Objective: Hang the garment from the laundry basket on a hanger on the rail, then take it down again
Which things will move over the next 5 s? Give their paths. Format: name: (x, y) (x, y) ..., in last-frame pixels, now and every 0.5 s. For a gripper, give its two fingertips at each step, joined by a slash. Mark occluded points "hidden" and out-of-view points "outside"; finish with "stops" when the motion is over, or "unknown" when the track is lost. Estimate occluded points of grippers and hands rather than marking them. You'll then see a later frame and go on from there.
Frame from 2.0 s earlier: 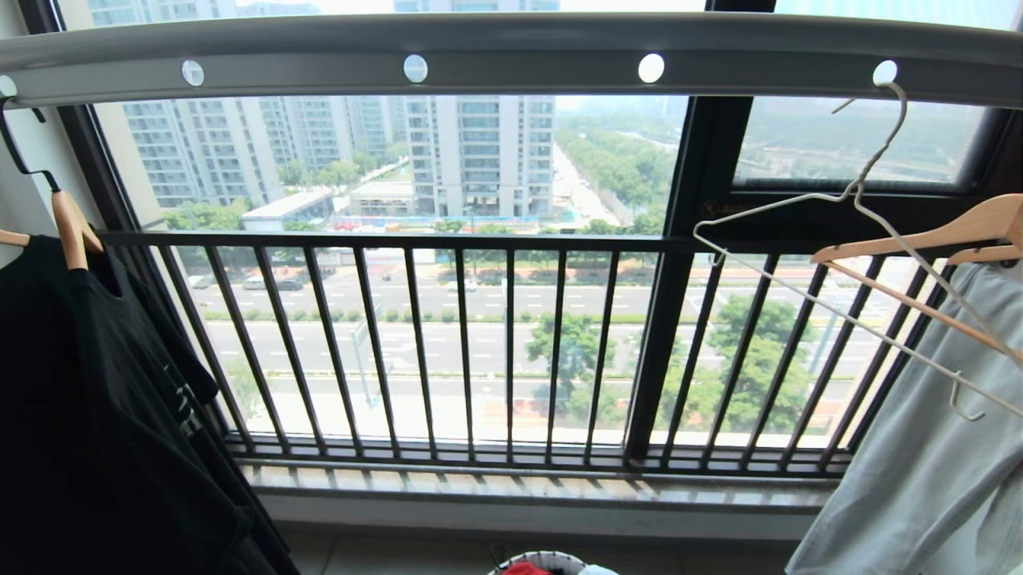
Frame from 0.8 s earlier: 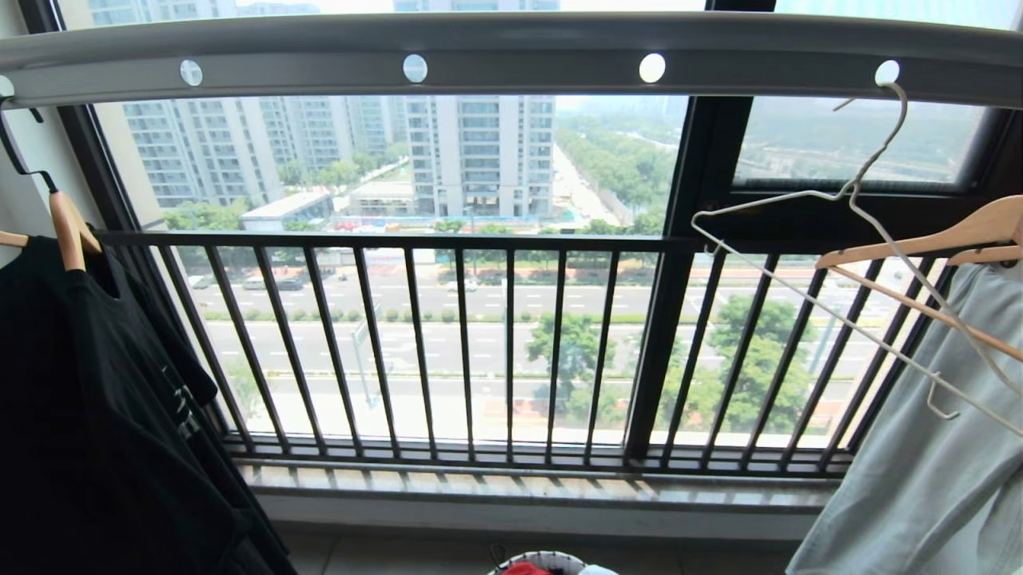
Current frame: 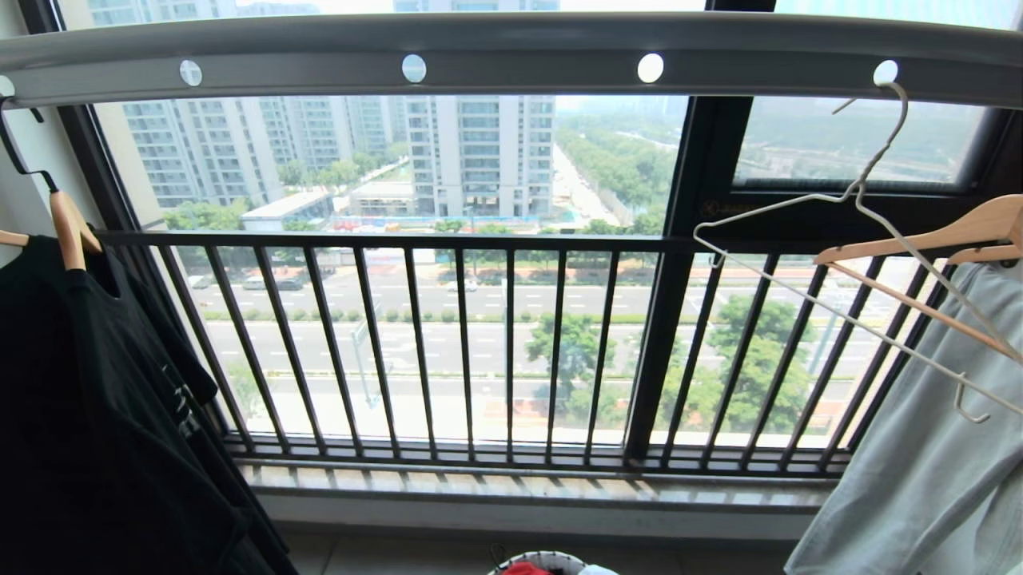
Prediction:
white wire hanger: (873, 276) (853, 270) (861, 272) (853, 269) (870, 275) (853, 269) (871, 276) (853, 269) (874, 276) (855, 269) (876, 276)
robot's right gripper: outside outside outside outside outside outside outside outside (993, 349)/outside (919, 326)/(992, 294) (867, 321)/(942, 293)

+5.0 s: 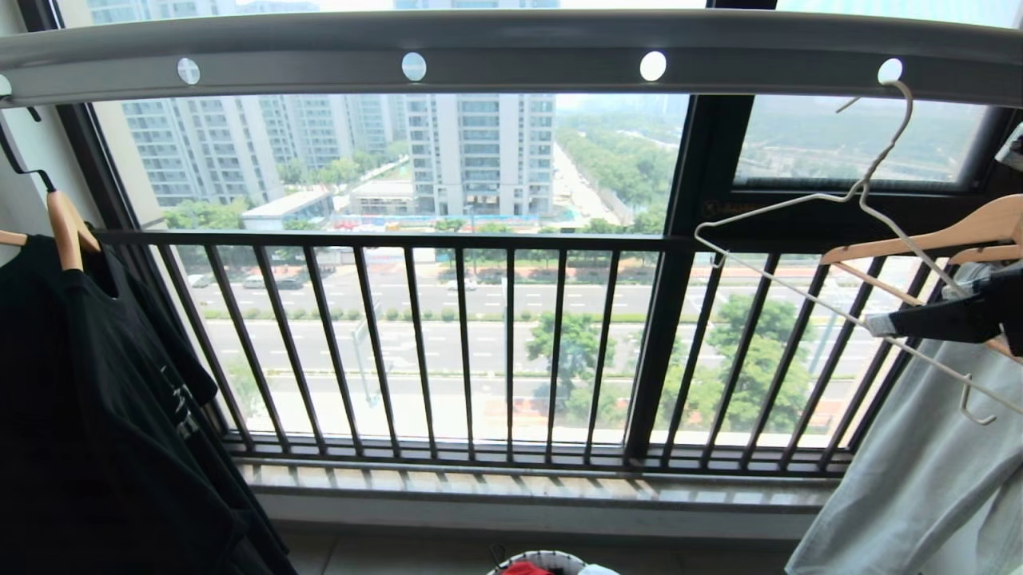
white wire hanger: (876, 276) (852, 268) (854, 268) (854, 268) (855, 268) (859, 268) (870, 268) (881, 267) (899, 266) (924, 270) (926, 300)
robot's right gripper: (867, 321)/(942, 293) (840, 327)/(913, 303) (820, 331)/(889, 309) (817, 337)/(886, 314) (823, 335)/(882, 316) (848, 328)/(858, 325) (851, 328)/(860, 325) (857, 326)/(866, 322) (871, 322)/(880, 318) (894, 327)/(903, 323) (917, 344)/(925, 339)

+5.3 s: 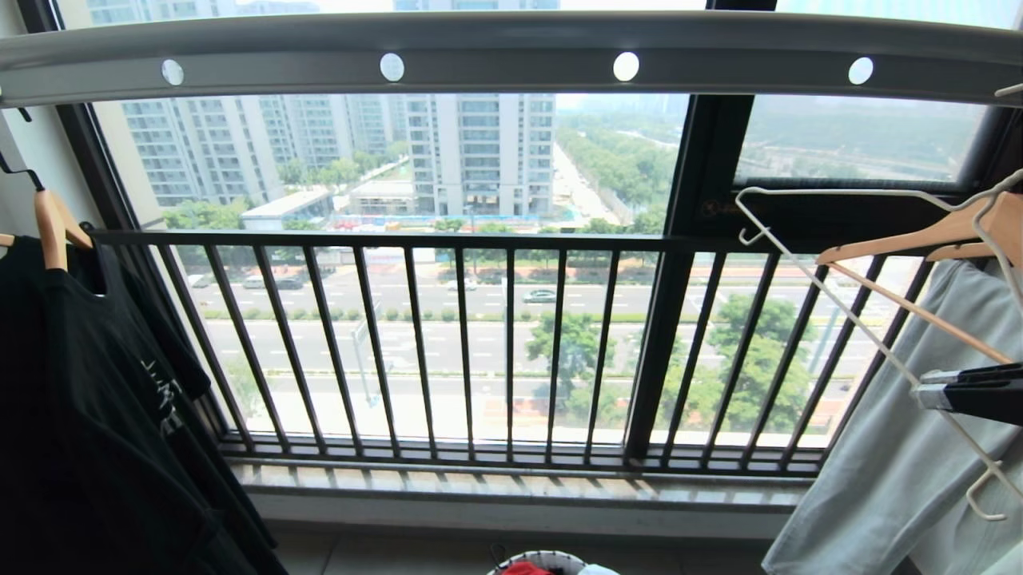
white wire hanger: (927, 316) (892, 343) (823, 372) (773, 383) (770, 383) (772, 379) stops
red shirt: (523, 572) (523, 572) (523, 572) (524, 570) (526, 569) (527, 566) (529, 562) (529, 555) (528, 545) (527, 532) (526, 518)
robot's right gripper: (916, 388)/(922, 381) (881, 417)/(884, 409) (811, 441)/(812, 432) (766, 452)/(767, 441) stops

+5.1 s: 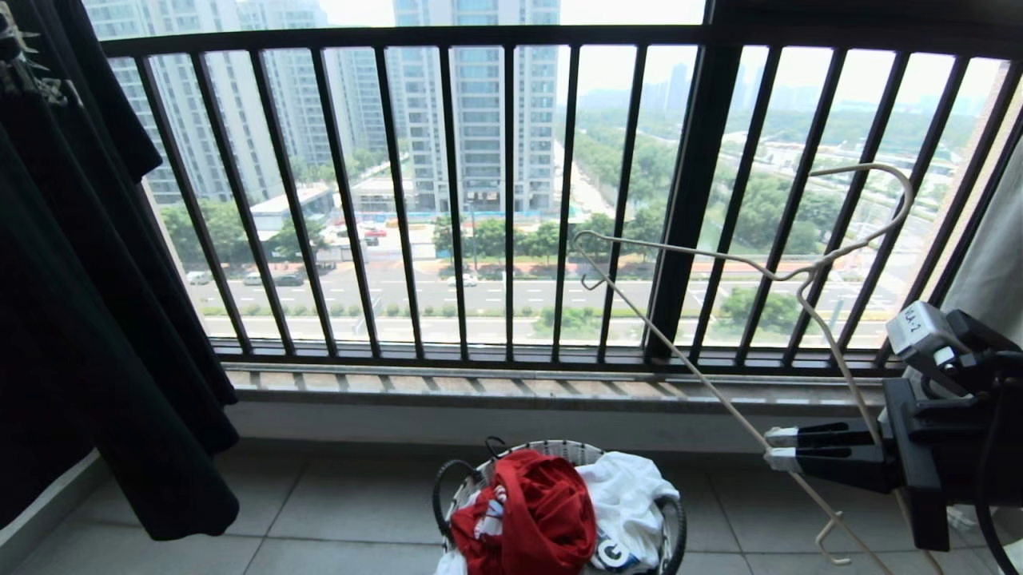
white wire hanger: (777, 374) (779, 371) (783, 379) (786, 371) (792, 365) (799, 357) stops
robot's left gripper: outside outside outside outside outside outside outside outside outside outside (102, 429)/(105, 429)
robot's right gripper: (769, 449)/(770, 438) (770, 448)/(771, 437) (775, 457)/(776, 446) (775, 451)/(776, 440) (779, 446)/(780, 434) (786, 433)/(788, 422) stops

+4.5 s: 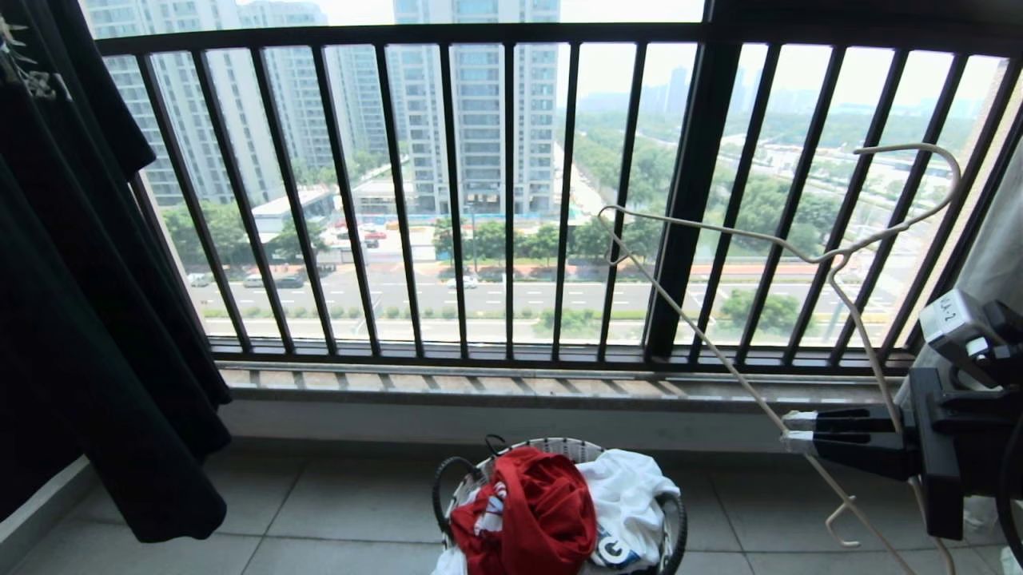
robot's left gripper: outside (113, 416)/(116, 416) (360, 348)/(363, 348) (474, 387)/(477, 387) (507, 439)/(510, 439) (493, 455)/(525, 460) (482, 464)/(535, 475) (483, 467)/(543, 480) (485, 467)/(549, 481) (487, 466)/(552, 481) (485, 456)/(554, 472)

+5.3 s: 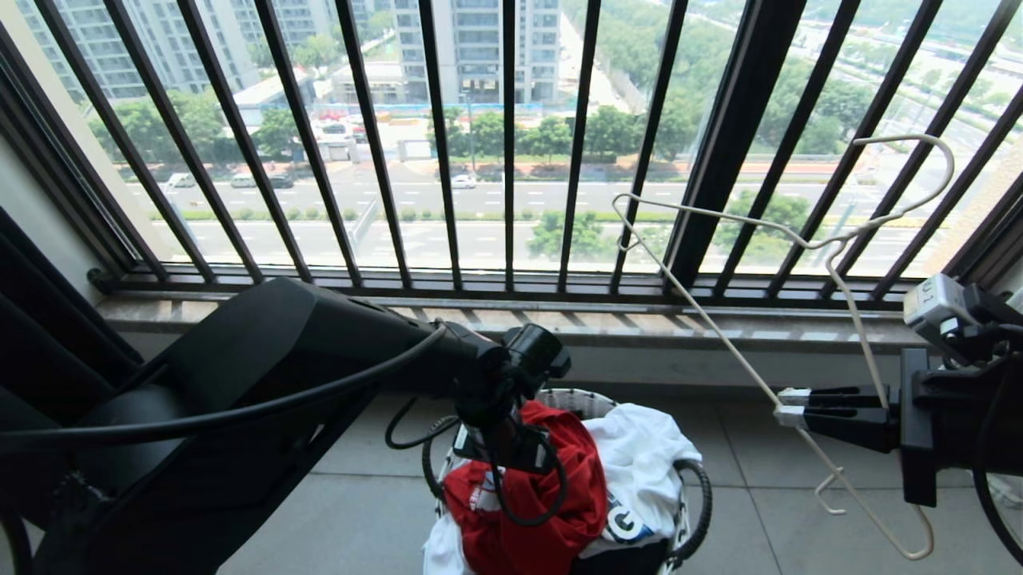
red shirt: (526, 494) (526, 489) (526, 487) (525, 486) (520, 494) (514, 507) stops
robot's left gripper: (484, 454)/(554, 470) (482, 454)/(552, 471) (478, 454)/(549, 469) (495, 453)/(523, 459) (483, 467)/(486, 468) (435, 573)/outside outside (419, 542)/(468, 565) (449, 420)/(495, 437) (485, 441)/(488, 443) (474, 456)/(514, 480)

